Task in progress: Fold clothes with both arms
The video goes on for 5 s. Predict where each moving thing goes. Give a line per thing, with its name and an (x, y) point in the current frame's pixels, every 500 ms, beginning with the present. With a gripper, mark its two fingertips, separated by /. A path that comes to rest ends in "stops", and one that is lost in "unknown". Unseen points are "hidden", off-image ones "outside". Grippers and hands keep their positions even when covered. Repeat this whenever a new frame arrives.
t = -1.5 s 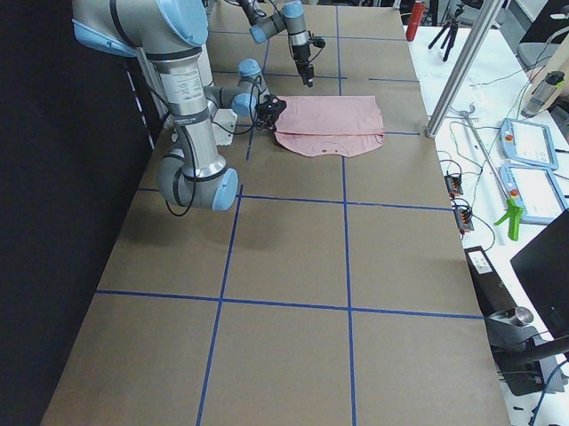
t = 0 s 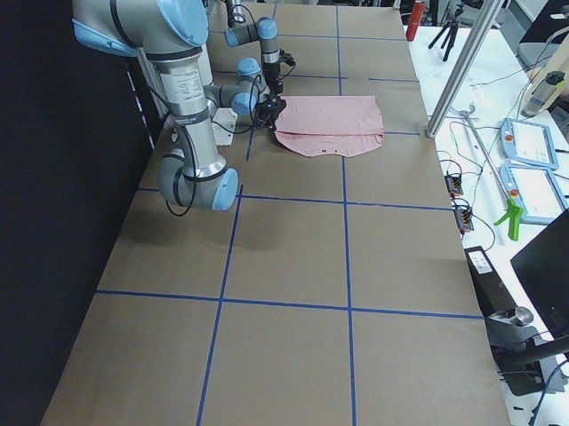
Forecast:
robot's left gripper: (273, 97)/(278, 101) (272, 97)/(276, 101) (273, 100)/(273, 100) (269, 91)/(269, 91) (278, 75)/(278, 75) (307, 80)/(307, 80) (336, 87)/(336, 87) (345, 90)/(345, 90) (353, 88)/(353, 88) (361, 95)/(362, 95) (373, 80)/(377, 85)
robot's right gripper: (275, 130)/(274, 130) (275, 130)/(274, 130) (275, 130)/(275, 130) (266, 124)/(266, 125) (279, 112)/(278, 112) (319, 114)/(318, 114) (344, 122)/(344, 122) (350, 127)/(350, 127) (357, 126)/(356, 126) (363, 134)/(362, 135) (393, 132)/(383, 144)

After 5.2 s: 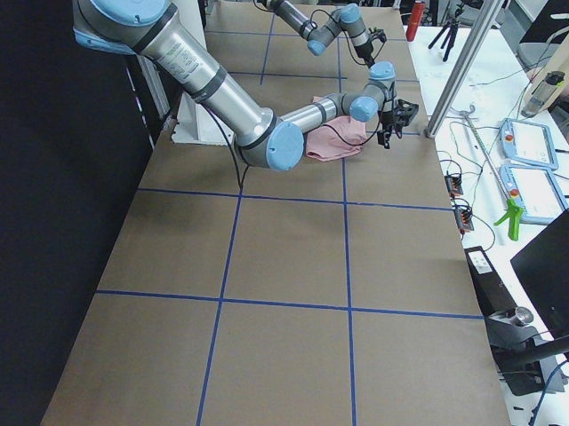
robot's left gripper: (371, 71)/(375, 78) (374, 28)/(371, 37) outside outside outside outside stops
robot's right gripper: (399, 135)/(389, 150) (407, 181)/(402, 201) (398, 230)/(402, 258) (354, 241)/(358, 272) (349, 243)/(352, 273) (345, 247)/(347, 277) (343, 249)/(346, 279) (343, 247)/(347, 277) (343, 248)/(346, 278) stops

